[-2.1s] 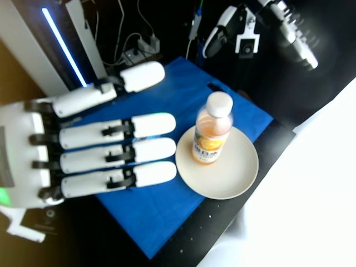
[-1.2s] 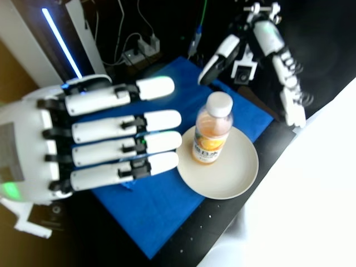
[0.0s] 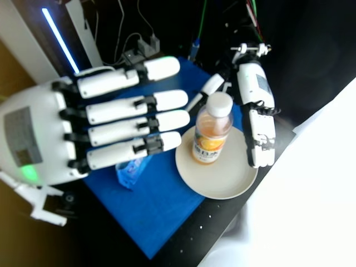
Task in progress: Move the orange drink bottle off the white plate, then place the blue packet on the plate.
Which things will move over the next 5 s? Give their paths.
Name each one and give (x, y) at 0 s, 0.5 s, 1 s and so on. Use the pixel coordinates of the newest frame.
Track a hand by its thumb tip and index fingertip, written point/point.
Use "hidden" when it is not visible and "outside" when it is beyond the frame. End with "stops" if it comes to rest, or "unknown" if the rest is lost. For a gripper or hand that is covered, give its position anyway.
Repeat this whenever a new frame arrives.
orange drink bottle: (212, 130) (211, 132) (206, 113) (201, 88) (195, 63) (177, 58) (172, 65) (170, 81) (172, 84) stops
left robot hand: (129, 90)/(177, 65) (132, 89)/(180, 62) (132, 88)/(181, 60) (132, 88)/(181, 58) (131, 87)/(181, 56) (130, 85)/(180, 55) (131, 83)/(181, 54) (130, 83)/(180, 52) (130, 82)/(179, 51) (131, 88)/(181, 58) (135, 104)/(185, 77)
right robot hand: (187, 111)/(254, 165) (191, 120)/(225, 157) (189, 102)/(214, 135) (185, 78)/(208, 110) (182, 55)/(202, 85) (167, 50)/(181, 79) (162, 55)/(178, 80) (160, 70)/(178, 95) (162, 71)/(184, 98) (164, 61)/(197, 94) (168, 45)/(211, 78)

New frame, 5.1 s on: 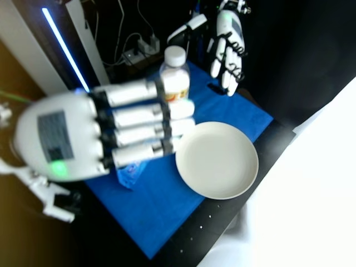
blue packet: (139, 156) (139, 156) (139, 156) (139, 156) (139, 155) (143, 154) (148, 152) (157, 150) (177, 147) (198, 143) (202, 150)
left robot hand: (136, 107)/(186, 81) (126, 120)/(184, 125) (122, 129)/(175, 138) (123, 139)/(166, 146) (131, 145)/(159, 146) (136, 144)/(160, 143) (141, 140)/(166, 137) (149, 136)/(174, 132) (170, 136)/(195, 131) (191, 135)/(216, 129) (194, 143)/(218, 139)
right robot hand: (169, 42)/(214, 75) (199, 58)/(256, 82) (193, 55)/(251, 75) (188, 51)/(246, 70) (186, 49)/(243, 67) (185, 48)/(243, 66) (184, 46)/(244, 67) (182, 45)/(243, 67) (179, 45)/(237, 69) (175, 44)/(231, 70) (175, 43)/(233, 67)

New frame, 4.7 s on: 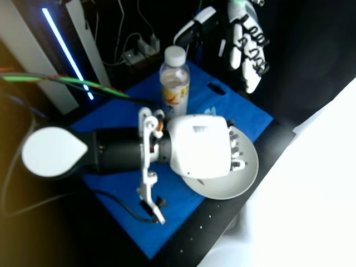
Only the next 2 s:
blue packet: (203, 146) (201, 153) stops
left robot hand: (196, 138)/(221, 132) (194, 146)/(217, 143) (192, 147)/(218, 144) (184, 126)/(239, 122) (179, 113)/(251, 109)
right robot hand: (176, 44)/(234, 67) (175, 43)/(232, 67) (174, 42)/(232, 67) (178, 41)/(240, 65) (181, 41)/(245, 63)

